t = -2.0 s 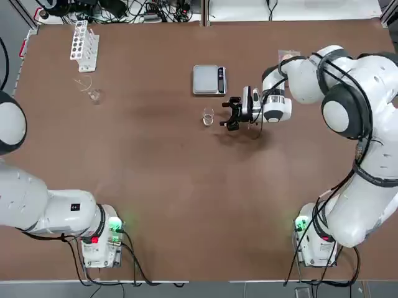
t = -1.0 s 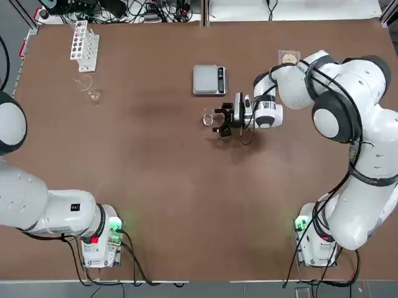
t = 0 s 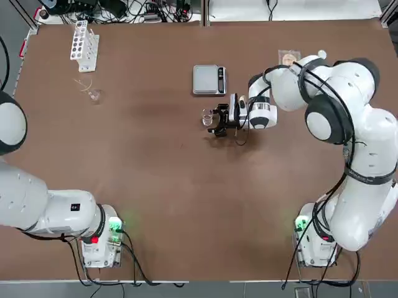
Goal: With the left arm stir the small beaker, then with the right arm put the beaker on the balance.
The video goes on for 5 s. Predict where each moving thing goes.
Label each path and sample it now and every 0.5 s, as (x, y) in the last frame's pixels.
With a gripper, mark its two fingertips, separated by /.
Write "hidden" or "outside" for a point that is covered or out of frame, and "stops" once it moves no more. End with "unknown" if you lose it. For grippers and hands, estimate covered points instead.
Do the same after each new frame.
small glass beaker: (208, 117) (208, 117) (208, 117) (208, 115) (208, 107) (207, 91) (209, 74) (211, 67) (212, 62) stops
right gripper: (210, 112)/(208, 130) (208, 110)/(206, 128) (207, 111)/(205, 125) (207, 111)/(205, 123) (207, 103)/(205, 113) (207, 85)/(204, 96) (209, 69)/(205, 80) (211, 62)/(207, 73) (212, 58)/(208, 68) stops

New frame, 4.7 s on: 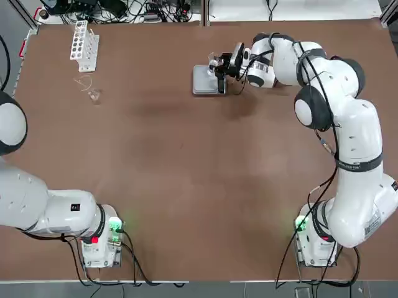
right gripper: (214, 58)/(210, 68) (215, 57)/(209, 69) (216, 57)/(209, 71) (218, 57)/(210, 72) (222, 54)/(214, 68) (228, 48)/(220, 60) (235, 37)/(226, 48) (238, 28)/(228, 35) (246, 26)/(234, 31) (266, 24)/(250, 25) outside

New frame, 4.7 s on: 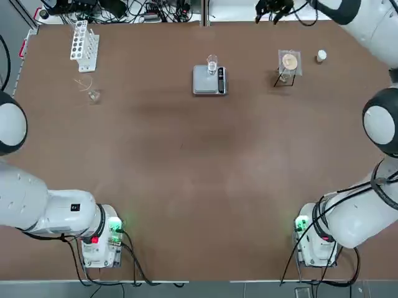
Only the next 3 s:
right gripper: (275, 24)/(257, 22) outside outside outside (353, 8)/(330, 8) (358, 8)/(334, 11) (361, 2)/(336, 6)

